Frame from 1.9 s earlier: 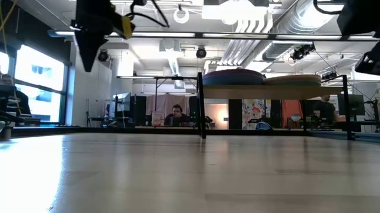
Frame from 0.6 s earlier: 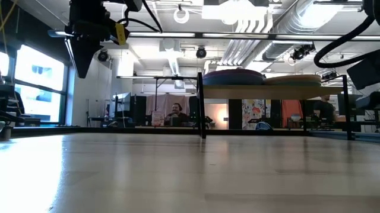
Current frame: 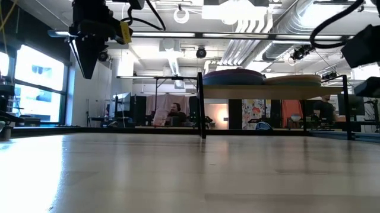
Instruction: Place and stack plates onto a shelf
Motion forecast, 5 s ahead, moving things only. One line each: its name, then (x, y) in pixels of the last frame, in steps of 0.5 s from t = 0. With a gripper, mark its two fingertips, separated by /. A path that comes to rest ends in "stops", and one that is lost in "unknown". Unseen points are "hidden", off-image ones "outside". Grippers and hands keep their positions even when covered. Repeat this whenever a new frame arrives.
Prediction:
pink plate: hidden (350, 64) (285, 22) (241, 30) (231, 52) (231, 66) (231, 70) stops
robot's left gripper: (88, 78)/(89, 78) (93, 79)/(95, 79) (103, 79)/(104, 79) (105, 79)/(107, 79) (105, 79)/(107, 79) (105, 79)/(107, 79) (105, 79)/(107, 79) (105, 79)/(107, 79) (110, 79)/(112, 78) (101, 77)/(104, 76) (73, 66)/(70, 63)
robot's right gripper: outside (375, 90)/(375, 90) (282, 38)/(282, 38) (258, 30)/(258, 30) (252, 59)/(252, 59) (251, 69)/(251, 69) (251, 70)/(251, 70) (251, 70)/(251, 70) (249, 69)/(253, 71) (257, 53)/(260, 58) (268, 44)/(269, 50)

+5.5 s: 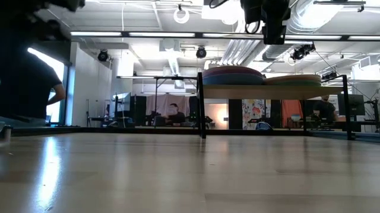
dark green plate: (1, 127) (1, 127) (4, 129) (9, 133) (9, 133) (9, 133) (9, 133) (18, 133) (28, 133) (55, 120) (148, 58)
robot's left gripper: (18, 67)/(5, 63) outside outside outside outside outside outside outside outside (28, 114)/(28, 114) (120, 73)/(120, 73)
robot's right gripper: (270, 37)/(270, 43) (271, 35)/(271, 42) (271, 35)/(271, 42) (271, 35)/(271, 42) (270, 35)/(270, 42) (267, 35)/(267, 42) (267, 35)/(267, 42) (267, 35)/(267, 42) (267, 40)/(267, 46) (269, 39)/(269, 45) (260, 30)/(260, 37)

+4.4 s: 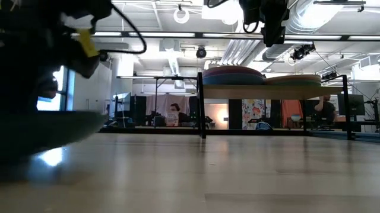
dark green plate: (37, 133) (130, 70) (171, 46) (177, 47) (183, 47) (186, 47) (188, 48) (190, 47) (190, 41) (204, 46) (218, 51)
robot's left gripper: (6, 123)/(6, 123) (103, 80)/(104, 80) (143, 54)/(143, 54) (147, 55)/(147, 55) (154, 52)/(154, 52) (161, 46)/(161, 46) (158, 49)/(158, 49) (162, 46)/(163, 46) (164, 47)/(168, 44) (164, 28)/(167, 23) (164, 27)/(167, 23)
robot's right gripper: (269, 40)/(269, 46) (267, 32)/(267, 39) (241, 31)/(242, 38) (212, 22)/(216, 32) (212, 29)/(218, 36) (210, 35)/(217, 41) (213, 37)/(213, 38) (217, 40)/(217, 40) (217, 40)/(217, 40) (223, 45)/(223, 45) (241, 50)/(241, 50)

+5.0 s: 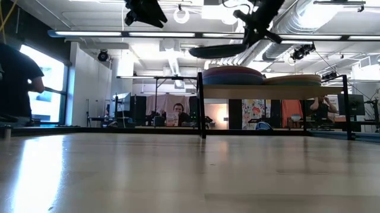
dark green plate: (218, 51) (225, 58) (231, 64) (233, 69) stops
robot's left gripper: (164, 27)/(167, 23) (162, 30)/(165, 25) (162, 29)/(165, 25) (160, 31)/(163, 27) (160, 31)/(163, 27) (160, 31)/(163, 27) (142, 31)/(145, 26) (116, 21)/(116, 15) (101, 38)/(100, 33) (103, 58)/(102, 53) (105, 62)/(103, 56)
robot's right gripper: (241, 50)/(241, 50) (254, 57)/(254, 57) (255, 67)/(255, 67) (254, 71)/(254, 71) (250, 69)/(256, 72) (257, 63)/(263, 66) (250, 38)/(255, 42) outside/(262, 2) (249, 18)/(250, 25) (265, 30)/(264, 39) (284, 45)/(281, 53)

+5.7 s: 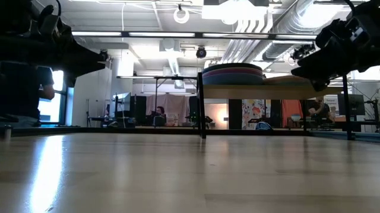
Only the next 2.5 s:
robot's right gripper: (295, 64)/(291, 71) (299, 71)/(295, 80) stops

